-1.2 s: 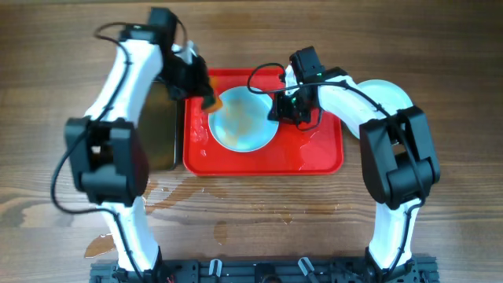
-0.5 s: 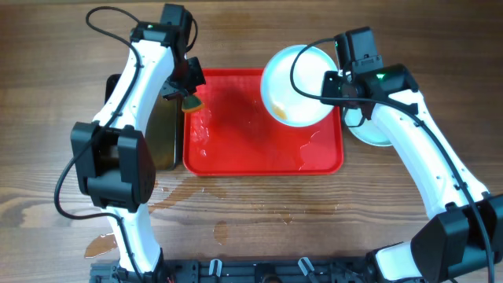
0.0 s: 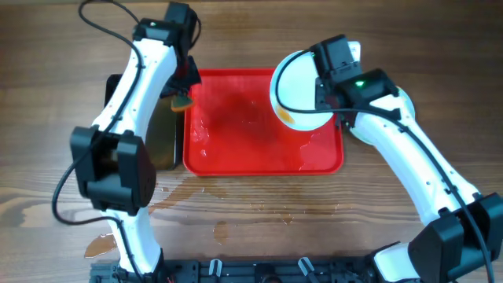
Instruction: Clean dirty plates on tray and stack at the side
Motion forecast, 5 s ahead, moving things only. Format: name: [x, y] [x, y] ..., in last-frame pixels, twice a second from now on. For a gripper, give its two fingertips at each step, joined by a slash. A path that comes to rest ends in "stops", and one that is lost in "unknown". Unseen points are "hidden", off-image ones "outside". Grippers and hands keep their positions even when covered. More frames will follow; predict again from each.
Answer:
pale blue plate: [305, 90] [334, 53] [361, 85] [382, 111] stops
green and orange sponge: [182, 97] [173, 77] [173, 77] [171, 81] [163, 104] [155, 126] stops
robot's left gripper: [177, 91]/[177, 91] [167, 68]/[167, 67] [168, 68]/[168, 68] [168, 68]/[168, 68] [145, 97]/[145, 97] [137, 128]/[165, 121] [115, 80]/[156, 65] [116, 80]/[157, 65] [117, 80]/[158, 65] [117, 80]/[158, 66] [119, 124]/[161, 115]
robot's right gripper: [341, 89]/[341, 89] [355, 64]/[356, 64] [400, 92]/[400, 92] [407, 123]/[419, 131] [356, 98]/[381, 107] [353, 96]/[378, 104] [392, 78]/[441, 81] [365, 87]/[414, 80] [348, 148]/[389, 141] stops

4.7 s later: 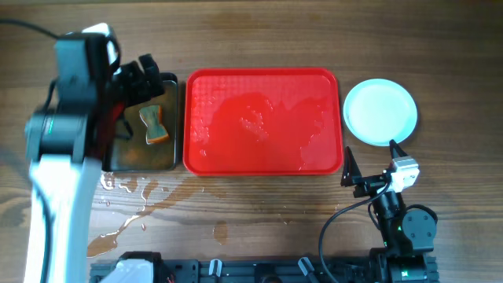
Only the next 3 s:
robot's left gripper: [110, 81]/[155, 67] [127, 146]/[166, 140] [130, 153]/[169, 147] stops

